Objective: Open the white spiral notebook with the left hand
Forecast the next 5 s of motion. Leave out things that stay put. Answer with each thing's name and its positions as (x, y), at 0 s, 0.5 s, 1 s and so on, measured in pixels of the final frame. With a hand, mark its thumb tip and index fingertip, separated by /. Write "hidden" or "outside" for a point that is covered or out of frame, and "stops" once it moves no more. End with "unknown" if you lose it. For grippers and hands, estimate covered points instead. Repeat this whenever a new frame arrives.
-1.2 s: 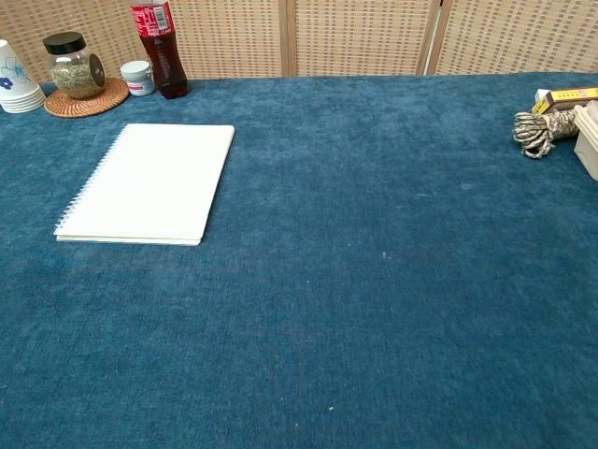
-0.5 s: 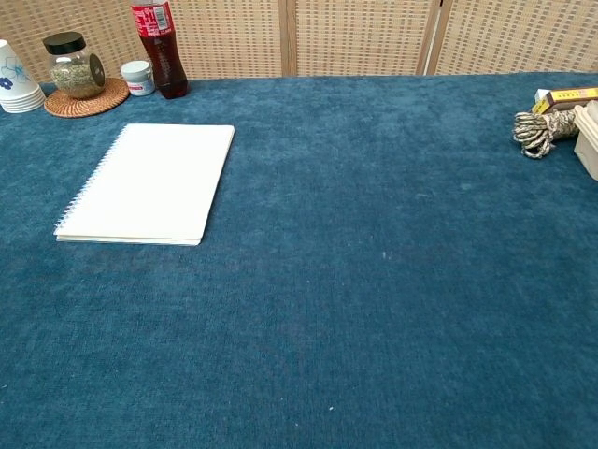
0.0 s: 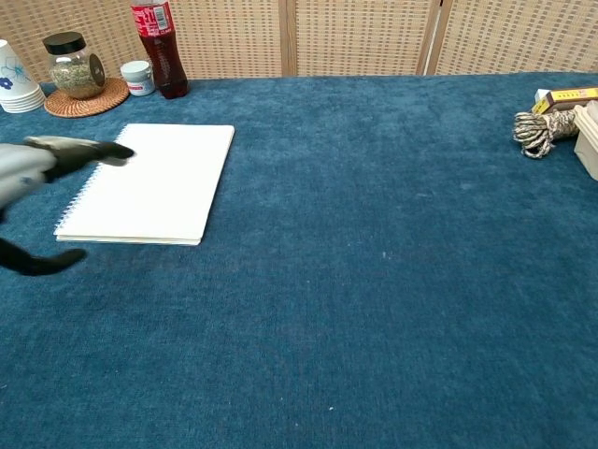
white spiral notebook: (152, 183) (152, 183) (152, 183) (151, 182) (150, 180) (140, 169) (121, 158) (98, 160) (96, 172) stops
left robot hand: (84, 253)/(134, 153) (168, 253)/(209, 170) (193, 249)/(229, 171) (197, 242)/(227, 166) (197, 236)/(223, 160) (143, 190)/(155, 105) (90, 157)/(90, 65) outside outside outside outside

